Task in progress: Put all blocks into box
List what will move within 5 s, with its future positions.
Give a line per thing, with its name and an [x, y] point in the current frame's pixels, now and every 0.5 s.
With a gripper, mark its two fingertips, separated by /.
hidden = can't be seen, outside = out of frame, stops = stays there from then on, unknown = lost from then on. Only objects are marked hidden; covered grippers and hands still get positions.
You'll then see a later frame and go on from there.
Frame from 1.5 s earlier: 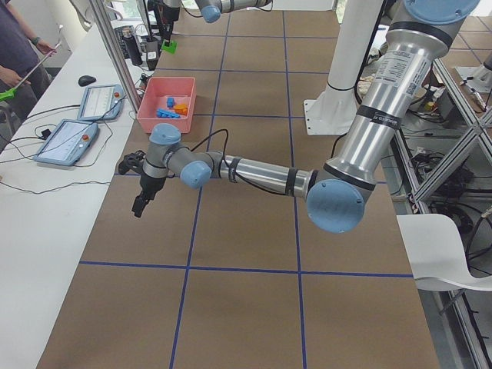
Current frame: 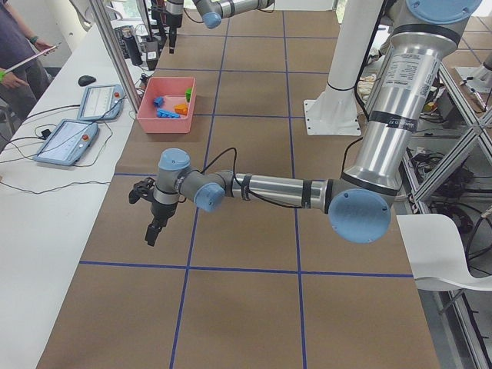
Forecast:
reacher stick with green handle: [27, 62] [37, 58] [46, 54] [56, 51] [41, 61] [34, 66] [52, 56] [58, 44] [57, 44] stops
robot's left gripper: [151, 244]/[163, 227] [159, 254]/[172, 232] [179, 248]/[189, 224] [187, 259]/[197, 233] [193, 265]/[203, 238] [195, 265]/[205, 238] stops
robot's right gripper: [172, 53]/[172, 45] [188, 22]/[187, 16] [210, 11]/[209, 5] [224, 12]/[223, 5] [226, 11]/[225, 4] [233, 5]/[234, 0] [244, 6]/[245, 0] stops

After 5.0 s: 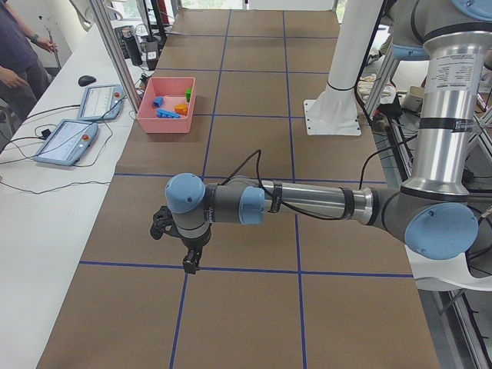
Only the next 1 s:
reacher stick with green handle: [53, 45] [40, 53] [31, 58]

